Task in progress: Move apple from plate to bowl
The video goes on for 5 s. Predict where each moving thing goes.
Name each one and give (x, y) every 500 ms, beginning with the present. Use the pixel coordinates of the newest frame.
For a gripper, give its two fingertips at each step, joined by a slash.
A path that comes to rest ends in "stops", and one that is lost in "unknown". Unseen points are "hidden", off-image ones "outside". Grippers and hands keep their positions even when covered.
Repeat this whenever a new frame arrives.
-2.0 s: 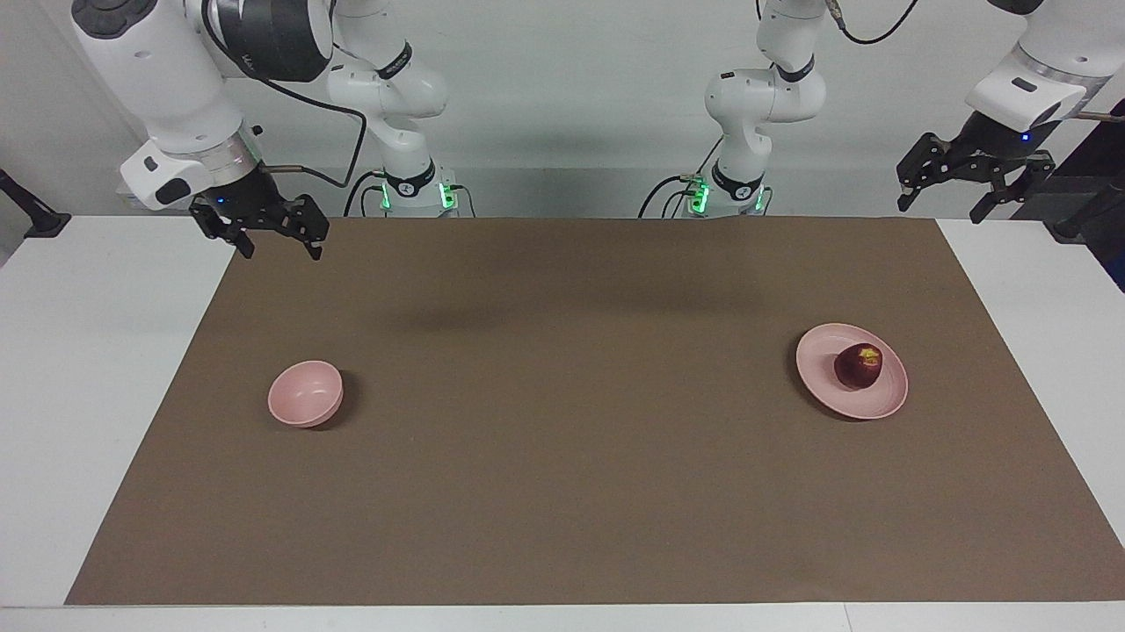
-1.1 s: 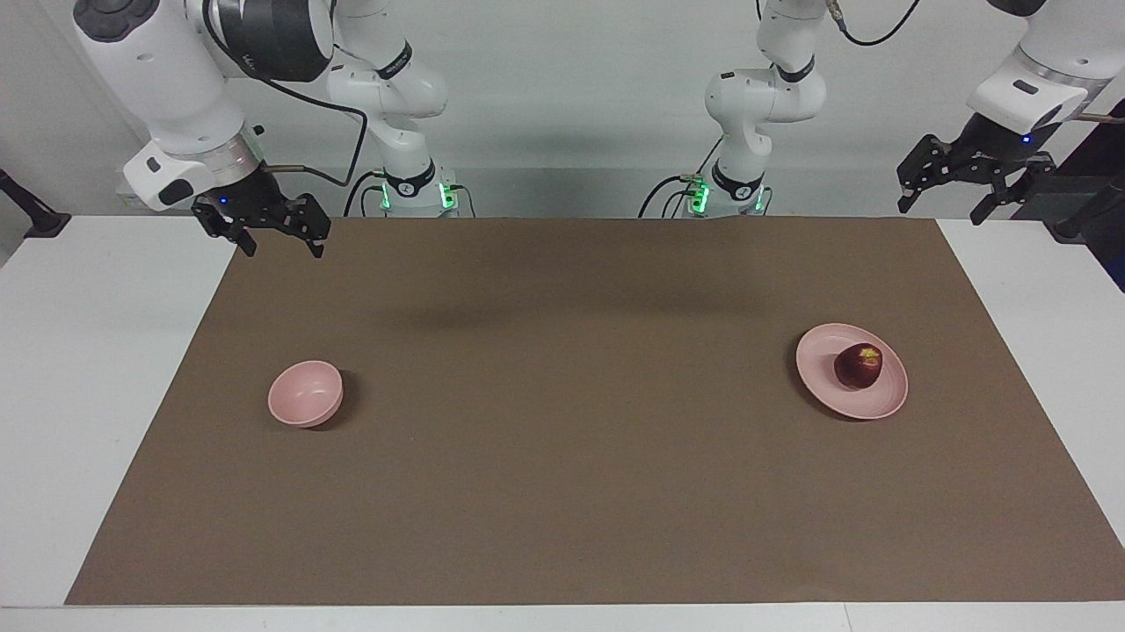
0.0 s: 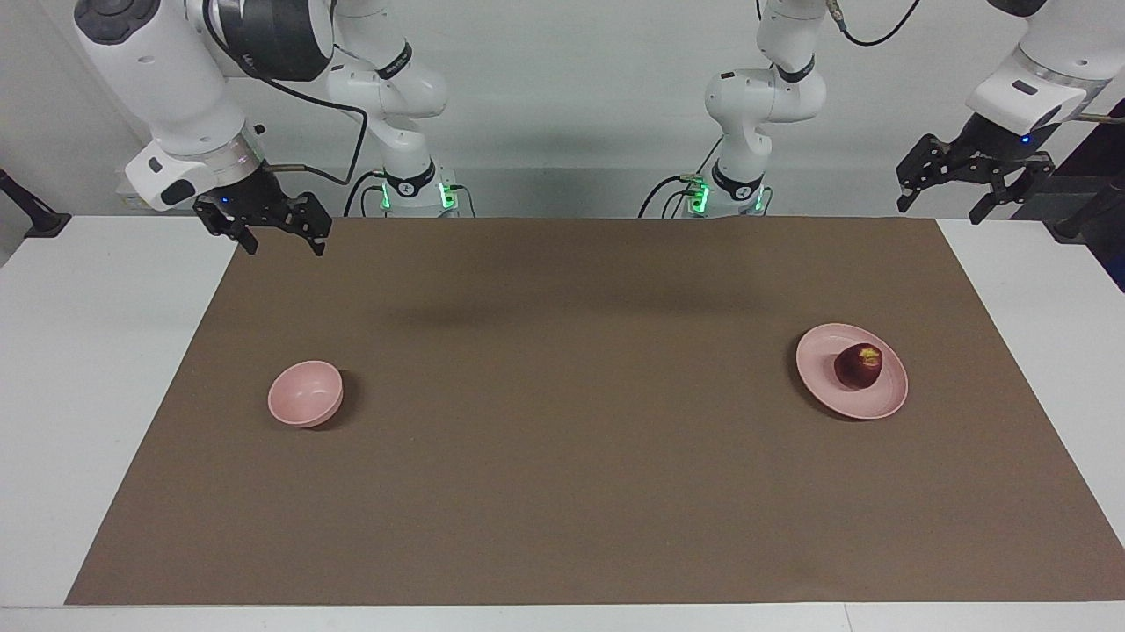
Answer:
dark red apple: (858, 365) (858, 365) (858, 365) (858, 365) (858, 365) (858, 365) (858, 365) (858, 365) (853, 359) (809, 343) (725, 323)
robot's left gripper: (908, 210)/(976, 220) (909, 230)/(977, 240) (895, 272)/(958, 283) (889, 306)/(949, 318) (863, 341)/(917, 352) (843, 350)/(893, 360) (841, 363)/(891, 372) (839, 375)/(876, 382) (836, 368)/(874, 376) (768, 340)/(804, 352) (679, 319)/(708, 333)
robot's right gripper: (255, 246)/(317, 249) (255, 245)/(317, 247) (257, 243)/(319, 246) (258, 242)/(320, 245) (261, 242)/(322, 244) (272, 244)/(332, 246) (292, 258)/(350, 261) (330, 271)/(382, 280) (358, 278)/(403, 292) (392, 285)/(431, 304) (443, 285)/(474, 312)

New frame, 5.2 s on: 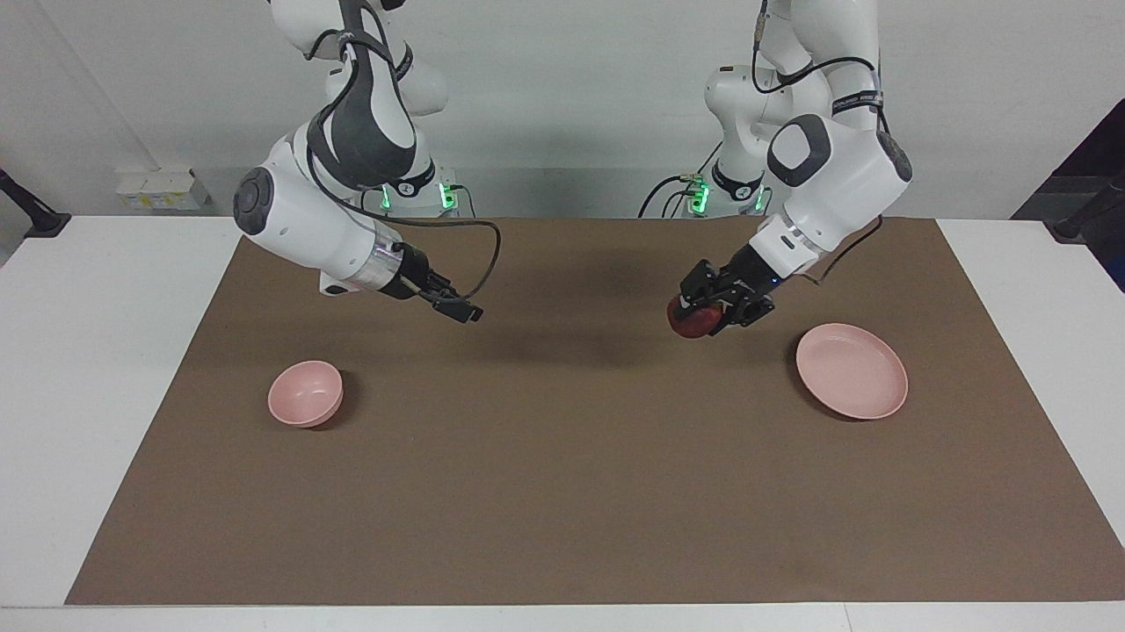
dark red apple: (693, 316) (613, 302) (597, 304) (587, 304) (588, 304) (589, 304) (589, 302) (591, 300) (578, 303) (552, 311) (513, 319)
robot's left gripper: (652, 310)/(682, 325) (600, 304)/(629, 319) (576, 308)/(603, 323) (571, 306)/(598, 321) (572, 306)/(599, 321) (572, 307)/(599, 321) (570, 303)/(603, 320) (582, 301)/(624, 322) (672, 320)/(722, 333) (731, 335)/(785, 345) (796, 315)/(859, 323)
robot's right gripper: (457, 289)/(485, 318) (491, 298)/(508, 335) (528, 298)/(537, 338) (551, 291)/(559, 331) (579, 286)/(587, 324) (582, 289)/(588, 322) (583, 288)/(588, 321) (583, 288)/(589, 321) (584, 287)/(590, 320) (559, 299)/(565, 331) (490, 311)/(504, 338)

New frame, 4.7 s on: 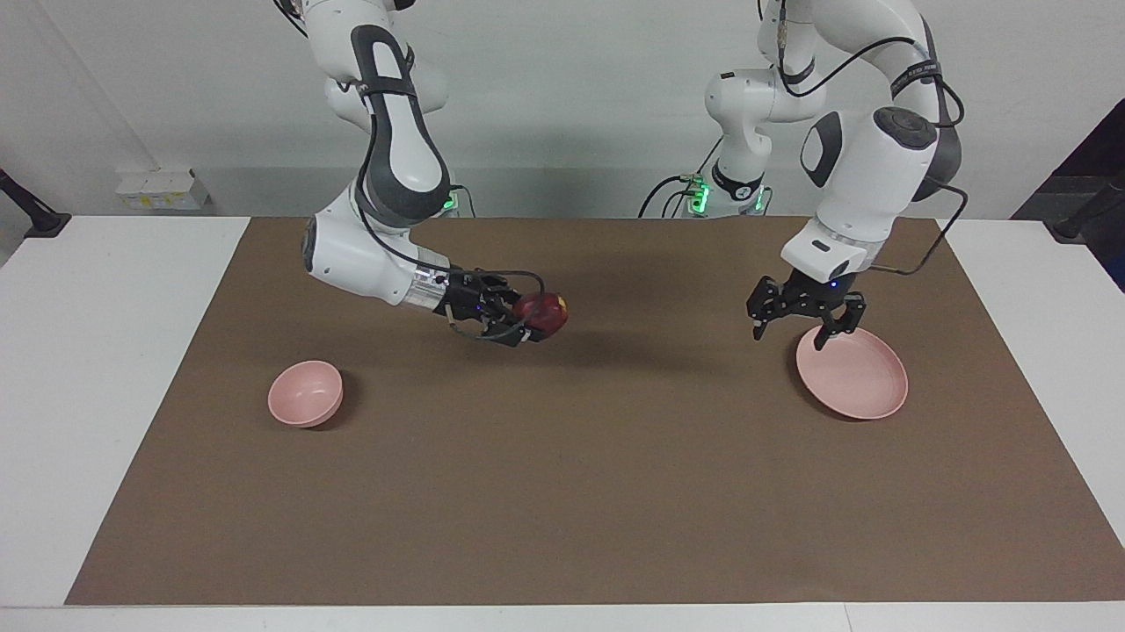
dark red apple: (541, 314) (494, 323) (413, 343) (346, 366) (319, 383) (311, 387) (309, 394) stops
robot's left gripper: (758, 337)/(814, 346) (813, 288)/(878, 295) (843, 253)/(910, 259) (852, 244)/(919, 250) (879, 235)/(945, 242) (885, 220)/(951, 228) (882, 202)/(947, 211) stops
robot's right gripper: (536, 304)/(546, 335) (464, 318)/(482, 344) (379, 340)/(408, 355) (315, 372)/(356, 380) (266, 381)/(311, 386) (283, 386)/(324, 391) (268, 388)/(318, 394) (244, 353)/(301, 357) (244, 275)/(303, 280) (243, 248)/(303, 253) (242, 248)/(302, 254)

